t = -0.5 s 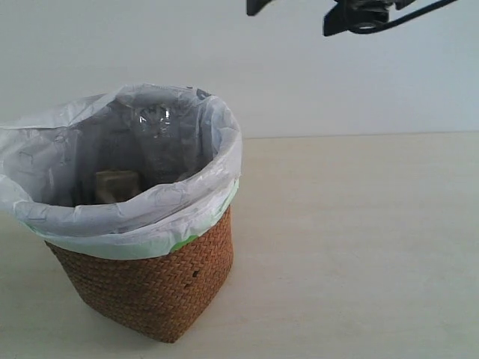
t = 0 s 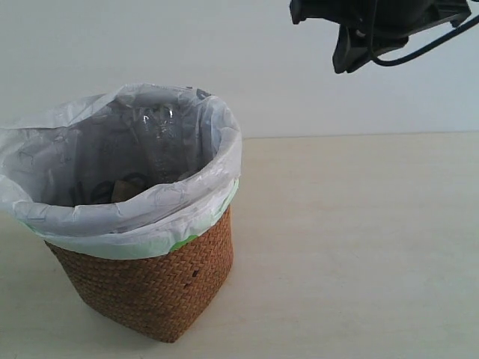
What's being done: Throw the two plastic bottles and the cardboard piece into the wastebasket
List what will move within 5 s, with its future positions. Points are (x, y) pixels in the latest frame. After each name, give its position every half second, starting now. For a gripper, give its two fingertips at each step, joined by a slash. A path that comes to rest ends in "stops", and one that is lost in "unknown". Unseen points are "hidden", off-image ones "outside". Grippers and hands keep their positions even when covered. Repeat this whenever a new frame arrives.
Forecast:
robot's right gripper: (338, 65)/(342, 65) (428, 127)/(431, 126) (458, 172)/(460, 172) (469, 163)/(471, 163) outside outside outside outside outside outside outside

